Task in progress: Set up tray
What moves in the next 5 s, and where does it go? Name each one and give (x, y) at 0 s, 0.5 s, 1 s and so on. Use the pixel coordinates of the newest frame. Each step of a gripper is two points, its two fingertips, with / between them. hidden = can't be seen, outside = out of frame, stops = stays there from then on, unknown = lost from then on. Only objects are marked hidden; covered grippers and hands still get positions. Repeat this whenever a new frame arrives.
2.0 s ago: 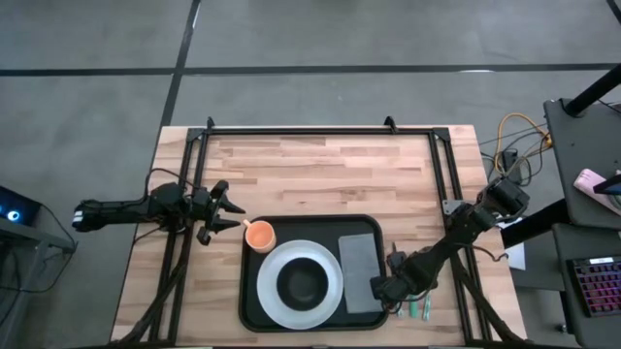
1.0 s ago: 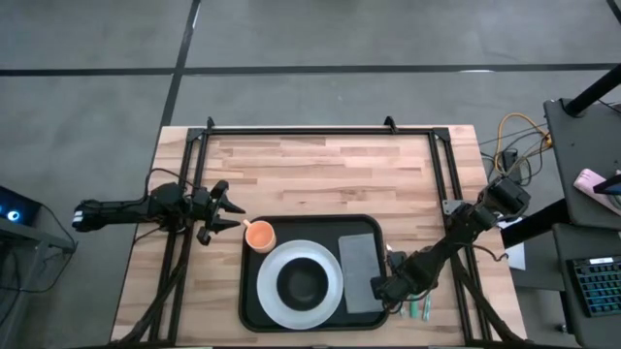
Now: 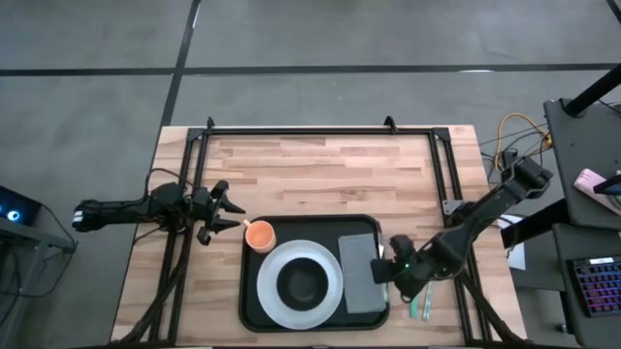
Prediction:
knife with light teal handle: (382, 265) (376, 265) (370, 269) (365, 266) (363, 268) (363, 269) (363, 269) (359, 271) (354, 273) stops
robot's right gripper: (382, 273)/(382, 273) (376, 275)/(377, 275) (368, 280)/(369, 280) (365, 276)/(366, 276) (363, 280)/(364, 280) (362, 279)/(363, 279) (362, 282)/(363, 281) (361, 282)/(361, 282) (350, 286)/(351, 286) stops

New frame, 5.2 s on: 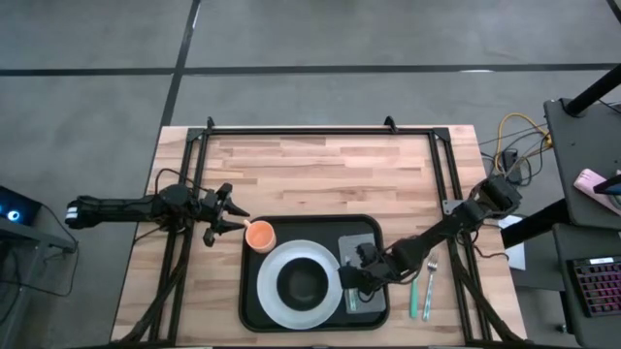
spoon with green handle: (413, 285) (413, 285) (413, 285) (413, 285) (413, 285) (413, 285) (413, 285) (413, 285) (412, 285) (408, 280) (402, 273)
robot's right gripper: (348, 282)/(356, 281) (377, 281)/(386, 280) (393, 292)/(406, 291) (401, 282)/(415, 282) (405, 278)/(420, 278) (408, 283)/(423, 282) (406, 287)/(419, 285) (408, 289)/(417, 288) (413, 287)/(415, 287) (411, 283)/(412, 282) (399, 273)/(401, 272)

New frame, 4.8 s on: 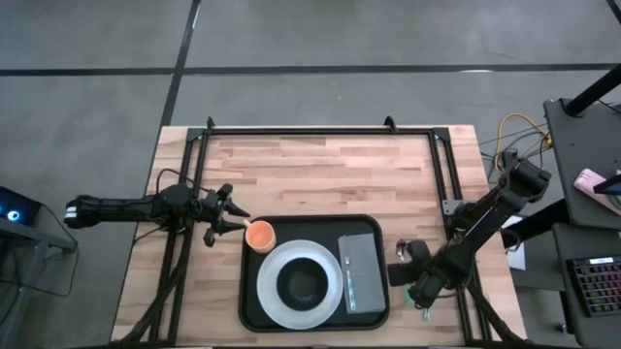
spoon with green handle: (406, 273) (397, 272) (388, 271) (381, 269) (377, 271) (376, 274) stops
robot's right gripper: (403, 275)/(404, 275) (391, 270)/(393, 270) (384, 272)/(386, 272) (377, 272)/(379, 272) (375, 272)/(376, 272) (375, 277)/(376, 277) (372, 272)/(374, 272) (371, 277)/(372, 277) stops

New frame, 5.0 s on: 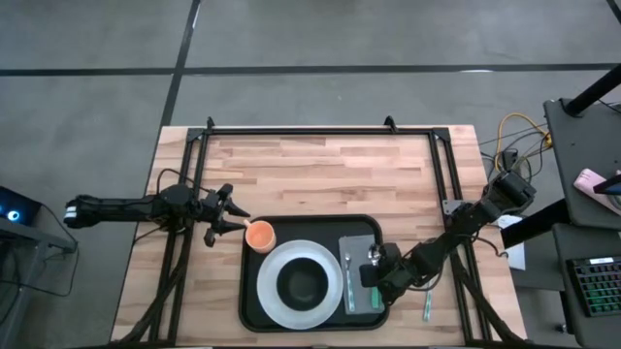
robot's right gripper: (370, 278)/(377, 278) (373, 276)/(382, 275) (393, 280)/(403, 279) (401, 289)/(413, 288) (397, 293)/(408, 290) (402, 289)/(414, 289) (416, 289)/(429, 290) (426, 289)/(438, 290) (427, 290)/(439, 290) (424, 295)/(437, 295) (421, 302)/(434, 303)

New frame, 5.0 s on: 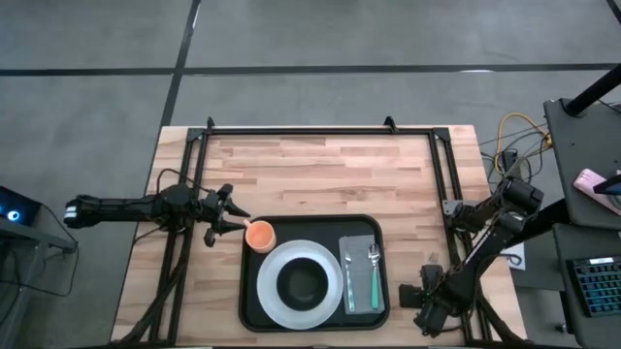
fork with light teal handle: (429, 286) (429, 286) (429, 286) (428, 286) (422, 285) (422, 280) (416, 272) (398, 263) (380, 256) (368, 261) (361, 267)
robot's right gripper: (421, 302)/(434, 303) (421, 302)/(434, 303) (419, 301)/(431, 302) (421, 302)/(431, 302) (426, 303)/(426, 303) (429, 295)/(430, 295) (418, 288)/(419, 288) (402, 276)/(403, 276) (379, 267)/(380, 267) (368, 279)/(369, 279) (363, 285)/(364, 285)

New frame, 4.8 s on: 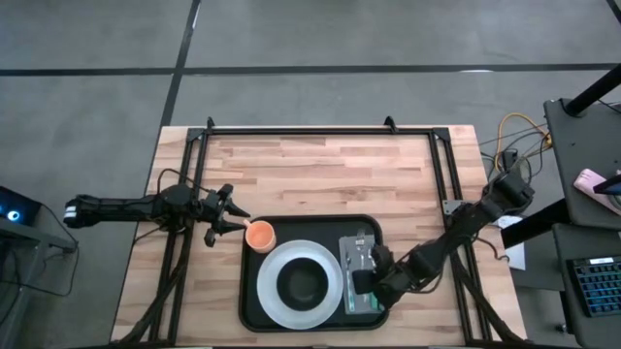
robot's right gripper: (363, 284)/(364, 284) (363, 286)/(364, 286) (362, 286)/(363, 286) (361, 286)/(362, 286) (360, 289)/(361, 289) (360, 289)/(361, 289) (358, 288)/(362, 288) (356, 280)/(359, 279) (355, 270)/(357, 269) (345, 236)/(346, 232) (345, 221)/(345, 218)

